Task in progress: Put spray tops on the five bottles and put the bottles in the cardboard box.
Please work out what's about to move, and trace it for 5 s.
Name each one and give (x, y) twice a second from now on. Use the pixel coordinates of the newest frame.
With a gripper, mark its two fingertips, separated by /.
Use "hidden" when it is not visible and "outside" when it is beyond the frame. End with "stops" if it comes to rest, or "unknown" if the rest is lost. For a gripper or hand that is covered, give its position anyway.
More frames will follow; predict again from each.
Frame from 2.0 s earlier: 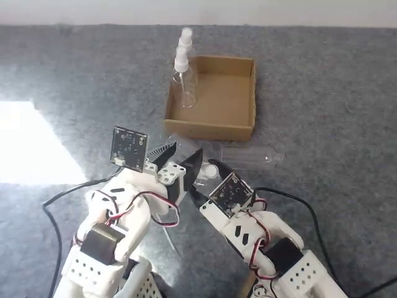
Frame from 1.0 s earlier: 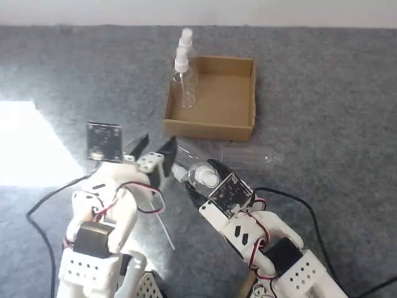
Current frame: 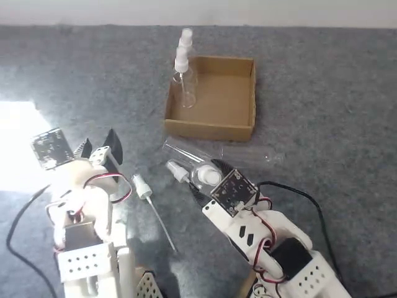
clear bottle with white spray top: (205, 177) (208, 164) (212, 151) (189, 129) (183, 110) (183, 99) (182, 95) (182, 96) (183, 100) (183, 104) (184, 104)
right gripper: (188, 181)/(211, 159) (188, 169)/(214, 142) (188, 155)/(217, 127) (167, 133)/(195, 106) (163, 113)/(189, 90) (164, 97)/(191, 84) (164, 94)/(191, 82) (164, 97)/(191, 86) (166, 104)/(193, 91) (167, 108)/(194, 94) (168, 112)/(201, 93)

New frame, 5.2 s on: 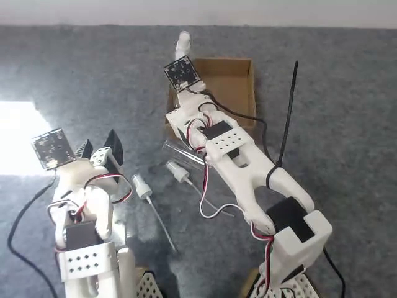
right gripper: (168, 114)/(205, 91) (170, 117)/(210, 96) (174, 120)/(214, 100) (179, 122)/(218, 104) (197, 132)/(234, 114) (218, 144)/(254, 125) (238, 148)/(273, 147) (245, 145)/(274, 161) (250, 142)/(274, 165) (252, 143)/(272, 168) (252, 150)/(272, 173)

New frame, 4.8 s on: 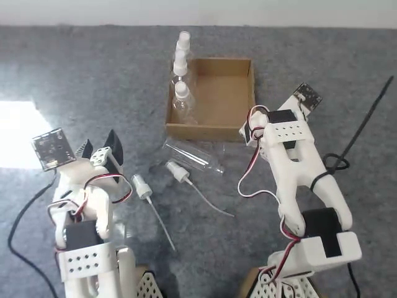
clear plastic bottle: (252, 155) (254, 169) (255, 173) (256, 173) (254, 172) (253, 172) (253, 173) (257, 173) (278, 172) (300, 176) (305, 178)
right gripper: (252, 144)/(272, 169) (251, 160)/(273, 178) (256, 175)/(280, 181) (249, 176)/(274, 179) (248, 170)/(273, 178) (245, 165)/(271, 178) (241, 164)/(264, 181) (246, 163)/(269, 181) (267, 168)/(296, 177) (285, 183)/(316, 176) (288, 192)/(321, 181)

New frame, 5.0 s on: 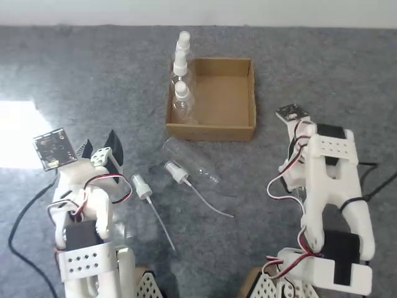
clear plastic bottle: (305, 178) (305, 178) (305, 178) (305, 178) (304, 177) (299, 173) (286, 166) (274, 165) (273, 167) hidden hidden
left gripper: (88, 139)/(113, 129) (88, 139)/(113, 129) (88, 139)/(113, 129) (88, 139)/(113, 129) (88, 139)/(113, 129) (88, 139)/(113, 129) (88, 139)/(113, 129) (88, 139)/(113, 129) (88, 139)/(113, 129) (89, 140)/(114, 132) (92, 145)/(120, 141)
right gripper: (288, 192)/(321, 181) (290, 179)/(323, 171) (285, 174)/(320, 168) (287, 175)/(321, 170) (286, 175)/(317, 171) (282, 172)/(312, 168) (271, 168)/(300, 163) (254, 159)/(284, 152) (250, 158)/(282, 150) (251, 166)/(283, 157) (251, 169)/(282, 160)

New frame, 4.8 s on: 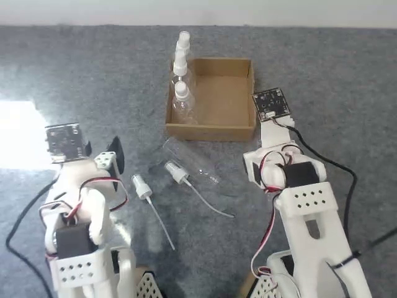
clear plastic bottle: hidden hidden hidden hidden hidden hidden hidden hidden hidden (259, 173) (249, 175)
white spray top with tube: (150, 202) (150, 202) (150, 202) (150, 202) (150, 202) (147, 203) (141, 200) (136, 190) (131, 177) (126, 164) (120, 153)
left gripper: (89, 141)/(117, 136) (97, 151)/(124, 148) (104, 160)/(132, 160) (113, 167)/(140, 167) (122, 175)/(147, 174) (130, 178)/(149, 177) (131, 173)/(143, 172) (123, 161)/(135, 159) (115, 146)/(128, 142) (107, 131)/(121, 127) (98, 123)/(112, 119)
right gripper: (251, 169)/(282, 160) (251, 169)/(282, 160) (251, 169)/(282, 160) (251, 169)/(282, 160) (251, 169)/(282, 160) (251, 169)/(282, 160) (251, 169)/(282, 160) (247, 170)/(279, 159) (242, 169)/(273, 157) (237, 167)/(268, 154) (228, 167)/(257, 153)

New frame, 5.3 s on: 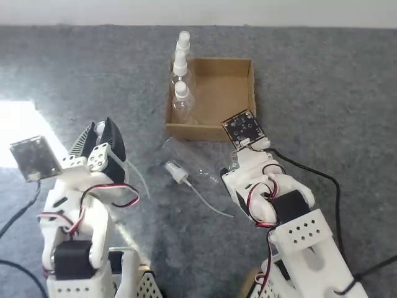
clear plastic bottle: (243, 176) (229, 178) (220, 175) (204, 178) (199, 178) stops
white spray top with tube: (118, 148) (113, 135) (113, 131) (106, 126) (116, 127) (132, 130) (144, 133) (153, 140) (174, 153) (186, 161) (189, 162)
left gripper: (93, 121)/(108, 117) (81, 112)/(98, 106) (77, 109)/(93, 102) (64, 106)/(79, 97) (75, 105)/(90, 98) (95, 105)/(110, 99) (110, 105)/(125, 101) (123, 112)/(139, 108) (154, 125)/(170, 125) (173, 134)/(188, 138) (176, 135)/(192, 139)
right gripper: (223, 169)/(251, 154) (211, 171)/(237, 155) (203, 170)/(229, 152) (188, 179)/(211, 159) (184, 181)/(205, 159) (180, 185)/(201, 162) stops

